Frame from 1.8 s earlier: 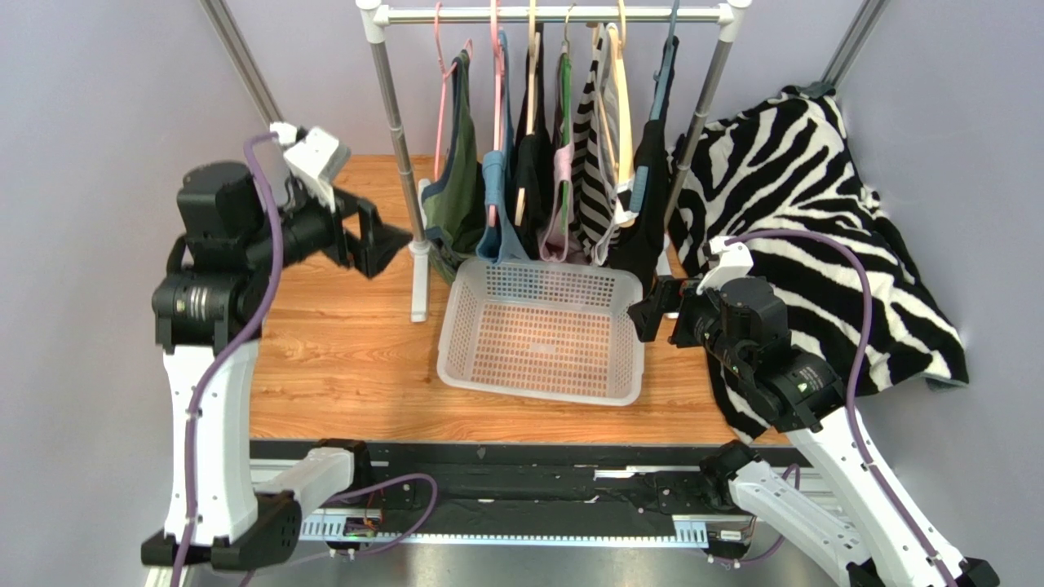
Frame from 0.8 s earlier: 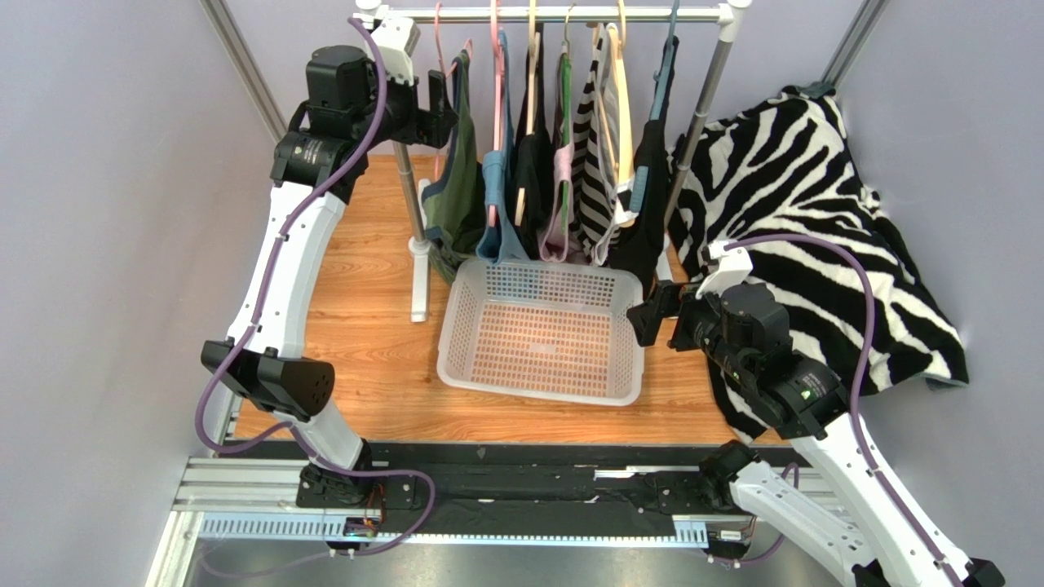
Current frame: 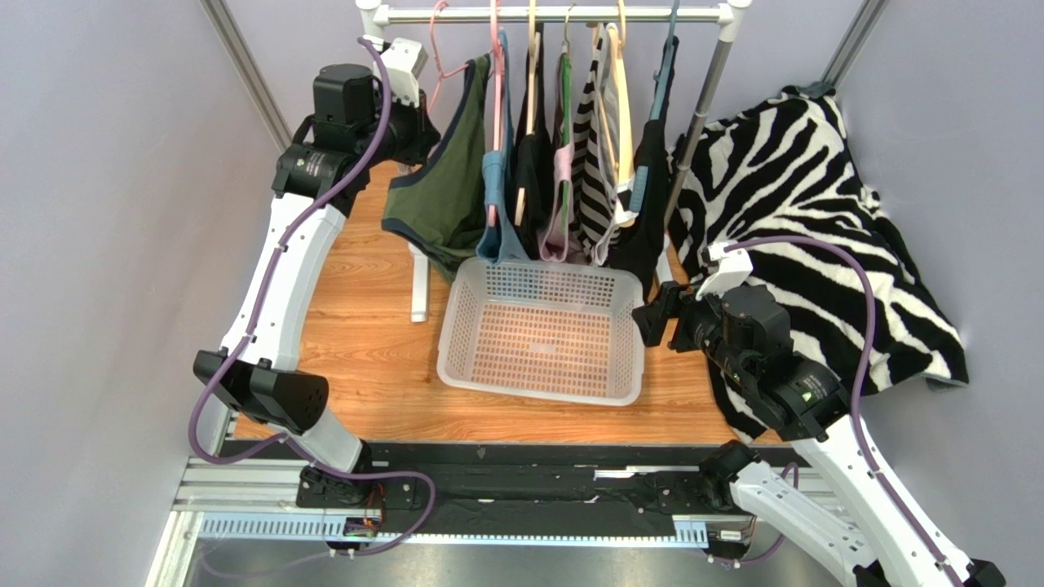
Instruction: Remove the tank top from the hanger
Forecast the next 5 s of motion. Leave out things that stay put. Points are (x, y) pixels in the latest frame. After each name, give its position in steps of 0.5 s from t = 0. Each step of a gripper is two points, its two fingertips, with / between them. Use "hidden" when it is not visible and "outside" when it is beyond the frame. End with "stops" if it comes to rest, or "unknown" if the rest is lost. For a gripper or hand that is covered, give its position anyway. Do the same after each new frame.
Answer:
olive green tank top: (444, 186) (429, 170) (403, 216) (383, 189) (366, 158) (268, 168) (248, 194) (345, 206) (442, 225) (462, 233) (460, 243)
thin pink wire hanger: (440, 101) (423, 88) (378, 150) (329, 106) (286, 60) (142, 58) (79, 72) (147, 80) (318, 87) (385, 114) (407, 137)
white plastic basket: (542, 331) (542, 331) (545, 344) (549, 360) stops
robot's left gripper: (437, 135)/(437, 135) (413, 112)/(413, 112) (365, 183)/(365, 183) (293, 145)/(293, 145) (313, 57)/(313, 57) (58, 46)/(58, 46) (99, 91)/(99, 91) (171, 91)/(171, 91) (338, 84)/(338, 84) (377, 140)/(377, 140) (393, 168)/(393, 168)
robot's right gripper: (634, 313)/(672, 308) (636, 313)/(670, 309) (639, 313)/(673, 309) (634, 316)/(663, 311) (558, 354)/(582, 337) (490, 316)/(514, 295) (521, 327)/(544, 309) (572, 329)/(597, 315) (584, 365)/(601, 349) (548, 434)/(548, 433) (520, 468)/(527, 444)

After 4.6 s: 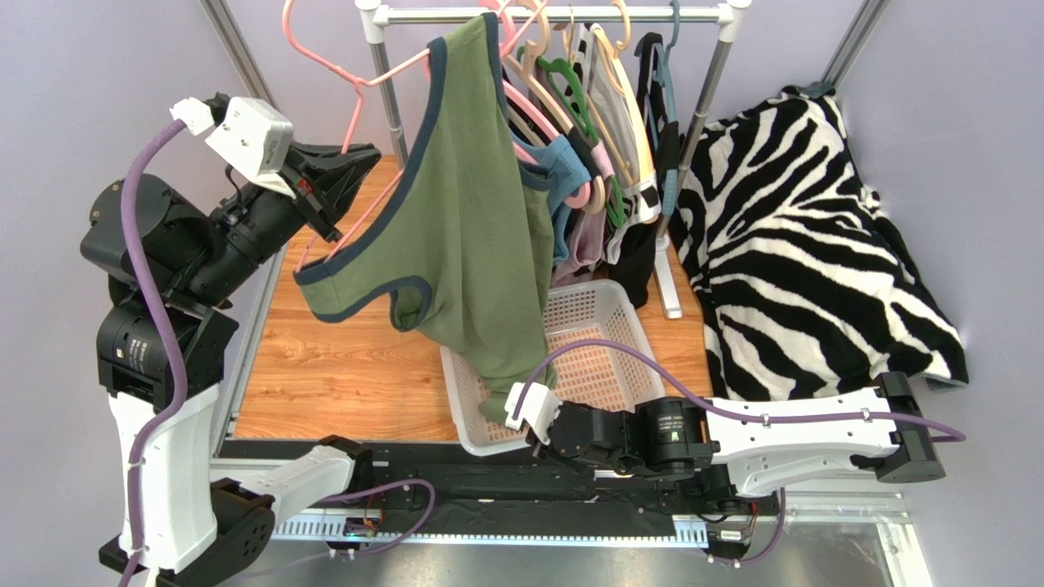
olive green tank top: (460, 232) (460, 248) (458, 248) (509, 292) (515, 303) (526, 316) (528, 319) (532, 316) (563, 308) (548, 315) (513, 325)
thin pink wire hanger: (388, 124) (414, 142) (426, 147) (465, 207) (487, 232) (483, 247) (479, 257) (473, 266) (461, 266) (399, 228) (345, 193)
white plastic basket: (550, 367) (548, 359) (534, 330) stops
robot's left gripper: (377, 148)/(377, 148) (396, 170)/(396, 170) (406, 181)/(406, 181) (441, 231)/(441, 231) (463, 254)/(463, 254) (454, 269)/(454, 269) (452, 279)/(452, 279) (447, 286)/(447, 286) (439, 293)/(439, 293) (352, 239)/(352, 239) (329, 225)/(329, 225)
robot's right gripper: (542, 443)/(543, 439) (511, 468)/(518, 443) (489, 420)/(498, 400) (508, 386)/(527, 353) (544, 319)/(580, 295) (556, 265)/(596, 251) (547, 260)/(577, 248) (588, 244)/(588, 244) (663, 223)/(663, 223) (633, 234)/(633, 234) (508, 279)/(508, 279)

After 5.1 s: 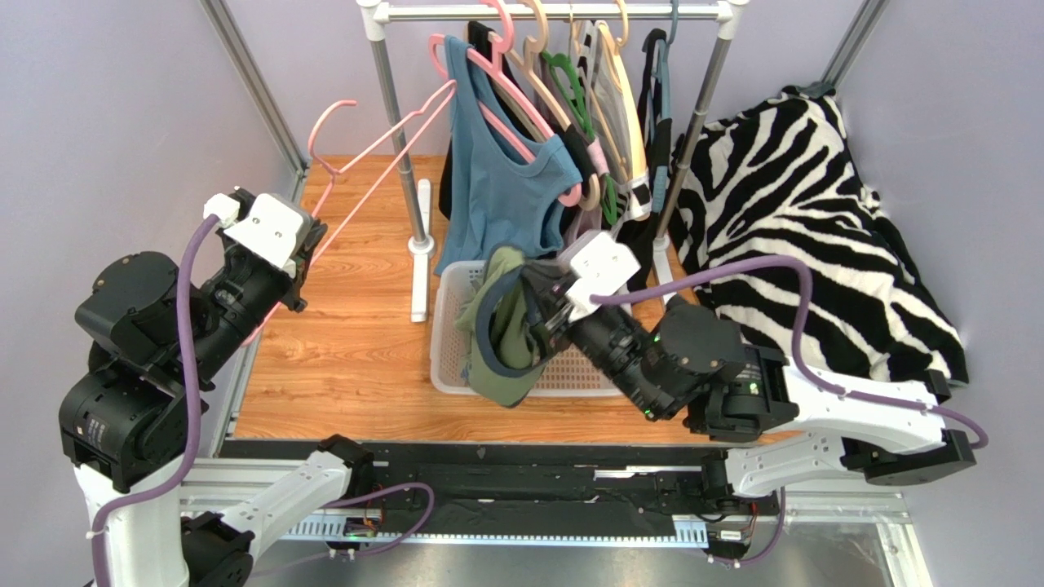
olive green tank top: (509, 326) (528, 339) (528, 344) (528, 344) (528, 344) (535, 343) stops
thin pink wire hanger: (343, 192) (341, 189) (343, 194) (353, 198) (368, 174) (392, 139) (406, 116) (408, 115) (408, 98) stops
robot's left gripper: (326, 223)/(326, 223) (324, 220)/(324, 220) (327, 224)/(327, 224) (338, 227)/(338, 227) (351, 203)/(351, 203) (377, 154)/(377, 154) (399, 124)/(399, 124) (403, 134)/(403, 134) (396, 111)/(396, 111) (387, 102)/(387, 102) (392, 117)/(392, 117)
robot's right gripper: (520, 263)/(520, 263) (562, 256)/(562, 256) (530, 334)/(552, 317) (517, 286)/(530, 280) (518, 329)/(518, 329) (532, 334)/(537, 332) (530, 315)/(577, 295) (543, 318)/(589, 298) (542, 321)/(586, 301) (546, 321)/(588, 302) (550, 315)/(592, 296)

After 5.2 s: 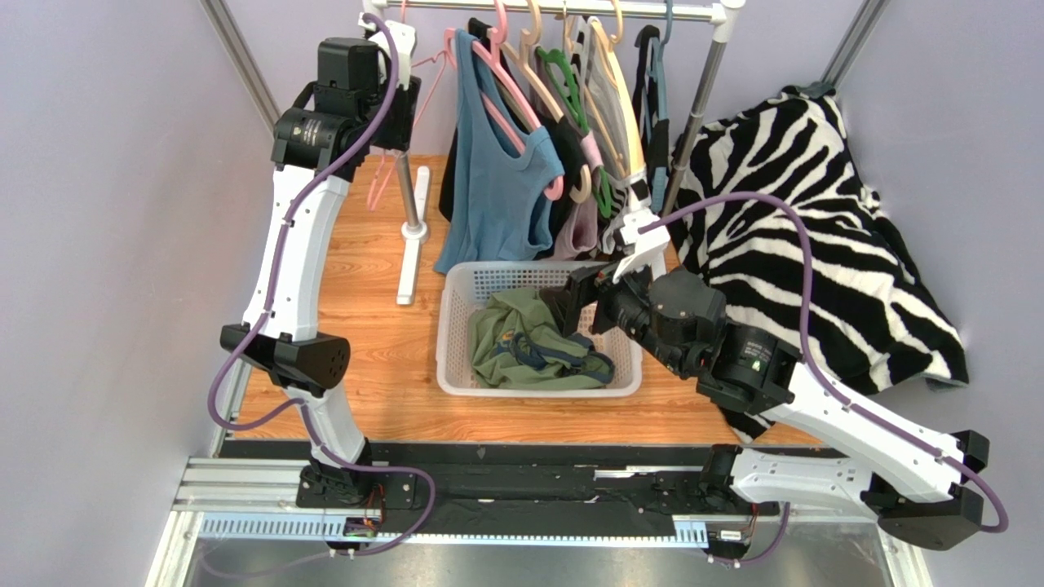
robot's left gripper: (379, 120)/(405, 127) (336, 116)/(397, 136) (471, 93)/(527, 123) (509, 103)/(563, 126) (511, 114)/(562, 134) (490, 134)/(527, 150) (467, 141)/(506, 157) (491, 93)/(533, 110) (517, 124)/(555, 140) (507, 156)/(542, 172) (472, 147)/(505, 162)
robot's right gripper: (543, 291)/(588, 271) (534, 252)/(588, 230) (589, 299)/(638, 284) (586, 308)/(635, 294) (590, 309)/(639, 295) (593, 316)/(642, 301) (593, 316)/(641, 301) (584, 320)/(632, 303) (589, 318)/(637, 303) stops

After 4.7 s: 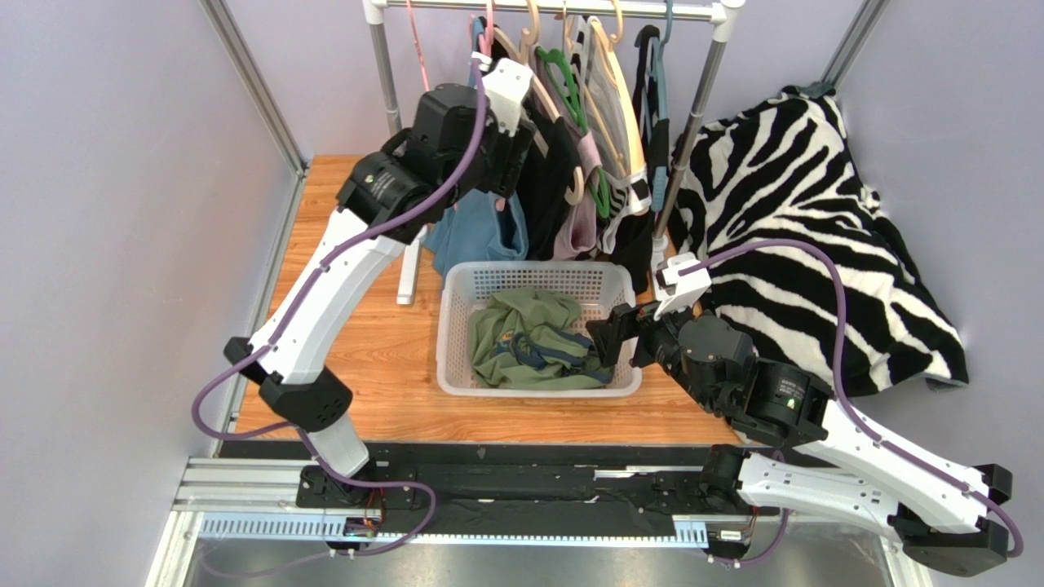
blue tank top: (480, 166) (478, 166) (476, 166) (476, 166) (475, 164) (457, 172) (434, 189) (413, 188) (427, 168) (456, 160) (441, 219)
thick pink plastic hanger: (491, 98) (487, 98) (482, 97) (477, 95) (468, 92) (449, 96) (429, 96) (363, 70) (372, 59) (341, 57) (287, 68)
black top on beige hanger: (535, 140) (534, 140) (530, 141) (521, 143) (517, 143) (517, 152) (516, 161) (524, 219) (535, 280) stops
mauve top on green hanger: (576, 152) (576, 152) (574, 152) (565, 152) (550, 152) (559, 152) (560, 152) (559, 151) (569, 153) (577, 155) (577, 155)
robot's left gripper: (485, 149)/(519, 164) (474, 153)/(503, 168) (466, 150)/(488, 160) (467, 152)/(468, 152) (458, 140)/(460, 141) (409, 166)/(412, 168) (380, 197)/(382, 200) (286, 155)/(290, 158) (329, 149)/(333, 152) (282, 170)/(286, 174) (236, 205)/(239, 210)
robot's right gripper: (590, 324)/(636, 308) (597, 323)/(643, 308) (593, 324)/(639, 309) (589, 324)/(633, 309) (590, 323)/(632, 309) (591, 324)/(633, 309) (589, 320)/(631, 305) (596, 320)/(638, 306) (595, 320)/(638, 306) (583, 317)/(635, 304) (558, 306)/(600, 299)

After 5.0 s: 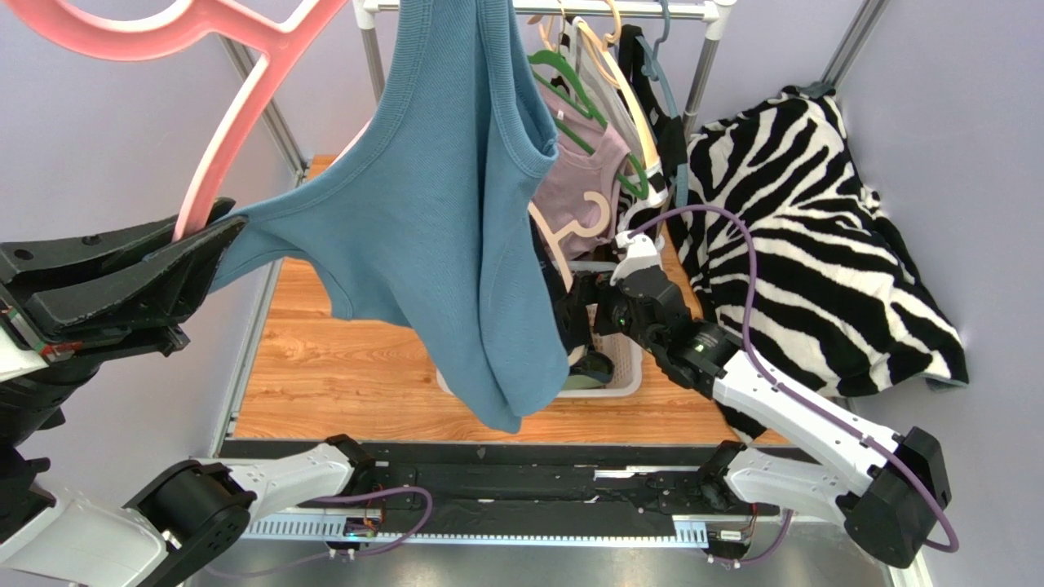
blue tank top: (440, 220) (465, 199) (481, 225) (474, 217) (476, 215) (483, 219) (458, 185) (443, 164) (429, 185) (369, 202) (323, 192)
thick pink plastic hanger: (285, 69) (378, 98) (399, 107) (407, 110) (416, 112) (420, 111) (390, 60) (407, 52) (345, 64) (261, 100) (199, 95)
black top on beige hanger: (538, 284) (538, 284) hidden hidden (502, 143) hidden (525, 220) (534, 220) (524, 220) (516, 214) (494, 209)
robot's left gripper: (236, 205)/(239, 210) (288, 214)/(291, 219) (292, 220)/(295, 225) (294, 221)/(297, 226) (303, 224)/(306, 229) (309, 215)/(312, 220) (302, 168)/(306, 172) (316, 153)/(320, 157) (262, 175)/(267, 180) (188, 225)/(193, 229) (145, 226)/(151, 229)
robot's right gripper: (558, 306)/(600, 299) (548, 314)/(580, 307) (548, 269)/(549, 269) (520, 169)/(521, 169) (531, 85)/(532, 85) (538, 187)/(539, 187) (562, 215)/(592, 209) (567, 214)/(597, 206) (521, 232)/(550, 220) (522, 233)/(547, 221) (488, 249)/(512, 227)

